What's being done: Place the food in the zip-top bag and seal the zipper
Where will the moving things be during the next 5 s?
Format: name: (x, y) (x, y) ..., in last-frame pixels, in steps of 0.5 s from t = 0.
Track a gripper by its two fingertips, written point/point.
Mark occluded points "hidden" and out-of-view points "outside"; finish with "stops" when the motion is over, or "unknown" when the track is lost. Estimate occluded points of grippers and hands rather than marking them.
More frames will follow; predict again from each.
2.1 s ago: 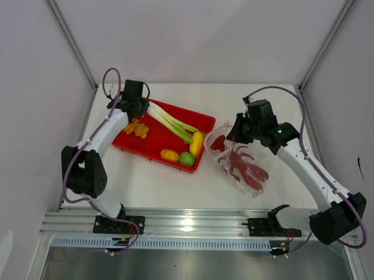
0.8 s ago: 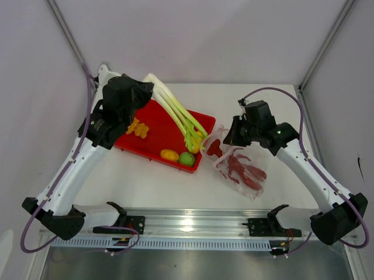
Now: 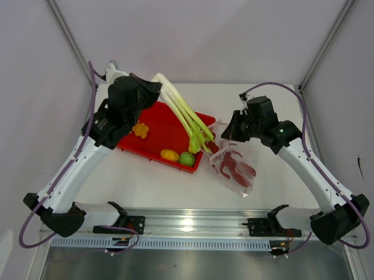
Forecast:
celery bunch: (184, 111) (190, 113) (193, 113) (198, 116) (202, 120) (203, 120) (195, 110) (200, 116) (209, 136) (215, 145) (229, 150)
clear zip-top bag: (232, 157) (230, 158) (230, 159) (219, 152) (212, 144) (215, 140) (212, 139) (211, 138) (213, 137) (216, 137) (230, 144)
red toy lobster: (232, 163) (231, 164) (231, 165) (222, 158) (215, 151) (217, 146) (214, 148) (212, 149) (215, 150) (219, 147) (233, 149)
robot's left gripper: (159, 85)/(159, 85) (173, 92)/(173, 92) (173, 84)/(173, 84) (176, 85)/(176, 85) (188, 94)/(188, 94) (192, 97)/(192, 97) (174, 84)/(174, 84) (187, 95)/(187, 95) (199, 116)/(199, 116) (190, 129)/(205, 127) (164, 114)/(181, 108)
robot's right gripper: (222, 136)/(222, 136) (220, 136)/(220, 136) (218, 139)/(218, 139) (217, 139)/(217, 139) (213, 124)/(213, 124) (214, 118)/(214, 118) (213, 117)/(213, 117) (211, 113)/(211, 113) (212, 112)/(212, 112) (212, 114)/(212, 114) (224, 127)/(224, 127)

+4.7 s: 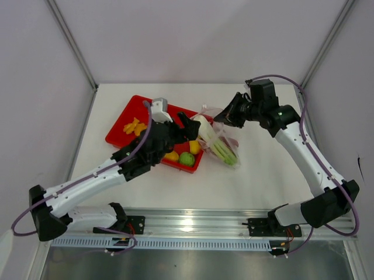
celery bunch: (216, 143) (241, 156) (252, 160) (254, 161) (255, 163) (255, 163) (254, 163) (253, 163) (252, 163) stops
clear zip-top bag: (217, 136) (242, 152) (253, 156) (255, 157) (256, 159) (256, 159) (255, 159) (255, 159) (254, 159) stops
red toy lobster: (220, 144) (245, 154) (256, 158) (258, 159) (259, 160) (259, 161) (258, 161) (257, 161) (256, 160) stops
long yellow mango: (196, 143) (196, 143) (196, 143) (196, 143) (197, 141) (196, 140) (196, 139) (194, 138) (193, 132) (205, 125) (222, 152)
robot's left gripper: (180, 125)/(199, 122) (168, 123)/(185, 119) (185, 138)/(202, 136) (191, 135)/(207, 132) (192, 139)/(205, 136) (190, 141)/(203, 137) (189, 144)/(202, 141) (190, 143)/(202, 141) (185, 138)/(197, 135) (206, 130)/(217, 131) (217, 157)/(226, 160)
robot's right gripper: (215, 119)/(215, 119) (237, 132)/(237, 132) (245, 136)/(245, 136) (247, 136)/(247, 136) (247, 138)/(247, 138) (246, 139)/(246, 139) (245, 139)/(245, 139) (245, 139)/(245, 139) (244, 139)/(244, 139) (241, 138)/(241, 138) (239, 137)/(239, 137)

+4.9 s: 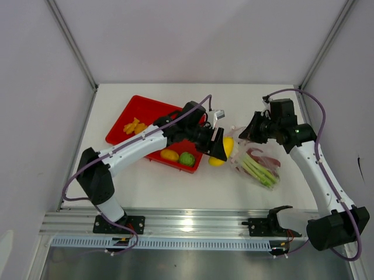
celery bunch: (250, 164) (246, 167) (245, 167) (243, 167) (239, 166) (234, 163) (237, 161) (236, 149) (235, 147) (244, 161) (245, 147)
clear zip-top bag: (251, 158) (247, 159) (246, 160) (244, 160) (241, 159) (234, 156) (237, 154) (238, 143) (239, 139) (246, 154) (245, 142)
red toy lobster: (254, 160) (249, 160) (248, 160) (246, 160) (243, 161) (236, 160) (238, 159) (233, 151) (234, 146) (244, 158) (243, 145)
long yellow mango: (221, 152) (223, 155) (223, 157) (222, 156) (223, 152) (222, 149) (230, 148) (241, 141) (244, 147) (246, 157) (248, 151)
robot's left gripper: (217, 157)/(226, 160) (219, 160)/(229, 162) (220, 160)/(230, 162) (216, 158)/(229, 161) (203, 148)/(218, 154) (195, 147)/(203, 149) (208, 150)/(208, 150) (228, 137)/(228, 137) (229, 141)/(229, 141) (227, 145)/(227, 145) (229, 139)/(229, 139)
robot's right gripper: (240, 136)/(240, 136) (234, 142)/(234, 142) (231, 144)/(231, 144) (230, 143)/(230, 143) (233, 139)/(233, 139) (233, 138)/(233, 138) (234, 139)/(234, 139) (249, 129)/(249, 129) (251, 133)/(251, 133) (253, 135)/(253, 135) (252, 127)/(252, 127)

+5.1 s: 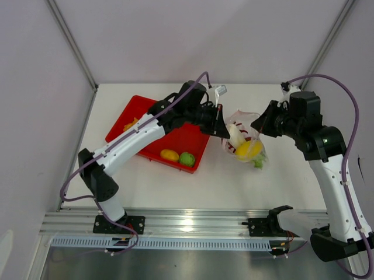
celery bunch: (244, 144) (237, 142) (241, 148) (245, 153) (246, 157) (244, 158) (242, 160) stops
clear zip-top bag: (245, 139) (240, 141) (243, 145) (246, 149) (246, 152) (244, 154) (242, 156) stops
red toy lobster: (242, 142) (235, 146) (240, 147) (245, 149) (246, 151) (245, 152) (244, 154) stops
long yellow mango: (248, 149) (241, 155) (245, 159) (249, 164) (249, 166) (246, 167) (244, 168) stops
robot's left gripper: (230, 137)/(230, 137) (230, 137)/(230, 137) (225, 143)/(225, 143) (226, 141)/(226, 141) (224, 142)/(224, 143) (188, 119)/(206, 119) (147, 130)/(162, 117) (128, 128)/(139, 113) (128, 137)/(137, 122) (133, 138)/(140, 123) (136, 134)/(143, 120)
robot's right gripper: (252, 124)/(252, 124) (251, 136)/(251, 136) (254, 136)/(254, 136) (255, 137)/(255, 137) (256, 135)/(256, 135) (251, 136)/(251, 136) (246, 136)/(246, 136) (245, 136)/(245, 136) stops

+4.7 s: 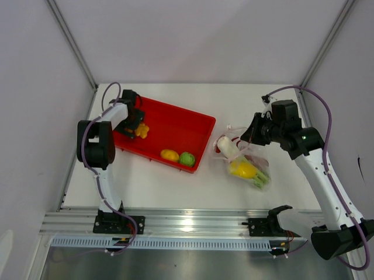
orange ginger root: (136, 128) (139, 124) (143, 120) (144, 126) (147, 128) stops
robot's left gripper: (135, 137)/(142, 122) (138, 128)/(141, 122) (141, 123)/(143, 119) (142, 127)/(144, 125) (152, 119)/(152, 119) (137, 130)/(149, 117) (143, 133)/(154, 120) (145, 133)/(156, 120) (148, 138)/(157, 126) (148, 137)/(156, 125) (144, 135)/(157, 123)

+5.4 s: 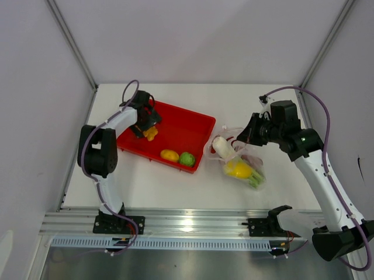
celery bunch: (236, 161) (234, 161) (233, 161) (232, 161) (231, 161) (231, 161) stops
clear zip-top bag: (236, 157) (234, 157) (232, 157) (231, 157) (231, 157) stops
red toy lobster: (238, 155) (236, 155) (235, 155) (234, 155) (233, 155) (233, 156) stops
long yellow mango: (238, 169) (237, 170) (236, 170) (235, 170) (234, 170) (233, 171) stops
orange ginger root: (147, 130) (147, 130) (148, 129) (149, 127) (150, 125) (151, 124) (150, 125) (150, 125) (152, 124) (153, 123) (153, 121)
robot's left gripper: (145, 135)/(158, 124) (144, 131)/(155, 118) (144, 135)/(152, 125) (150, 132)/(158, 123) (154, 129)/(164, 121) (133, 115)/(146, 108) (135, 126)/(149, 123) (141, 129)/(152, 126) (141, 130)/(152, 127) (149, 131)/(153, 130) (156, 126)/(156, 126)

